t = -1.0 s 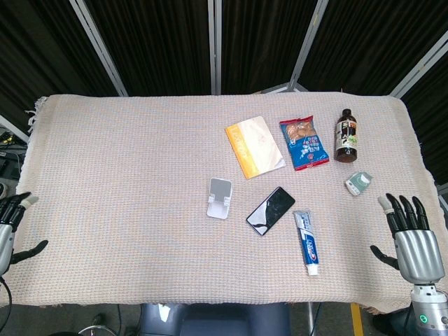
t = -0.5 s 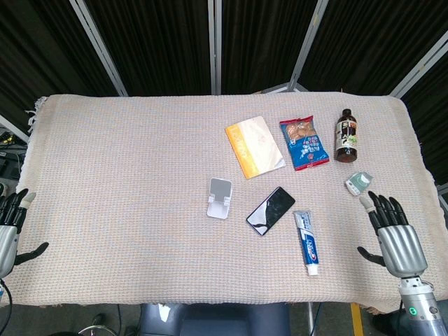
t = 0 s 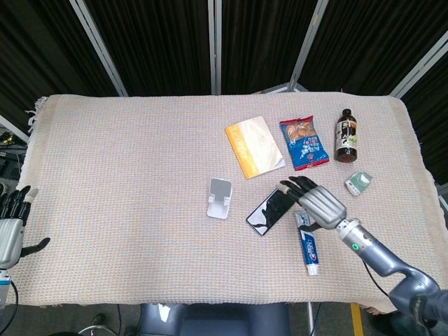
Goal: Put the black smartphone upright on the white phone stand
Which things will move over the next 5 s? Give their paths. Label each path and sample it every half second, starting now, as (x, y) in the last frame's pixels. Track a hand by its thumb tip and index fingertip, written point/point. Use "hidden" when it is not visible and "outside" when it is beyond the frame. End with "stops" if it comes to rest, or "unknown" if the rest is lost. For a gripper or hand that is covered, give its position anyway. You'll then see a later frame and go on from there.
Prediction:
black smartphone: (271, 211) (271, 211) (271, 211) (273, 210) (272, 200) (262, 175) (241, 169) (225, 177) (222, 182) (222, 183) (219, 183)
right robot hand: (300, 228)/(277, 186) (272, 234)/(237, 207) (278, 229)/(246, 209) (280, 223)/(253, 209) (279, 212)/(251, 204) (273, 190)/(240, 189) (254, 180)/(221, 183) (238, 183)/(208, 185) (234, 187)/(206, 186) stops

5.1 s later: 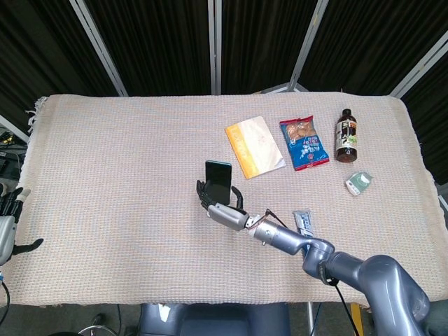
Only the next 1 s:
right robot hand: (232, 188)/(202, 186) (234, 187)/(201, 186) (264, 158)/(247, 175)

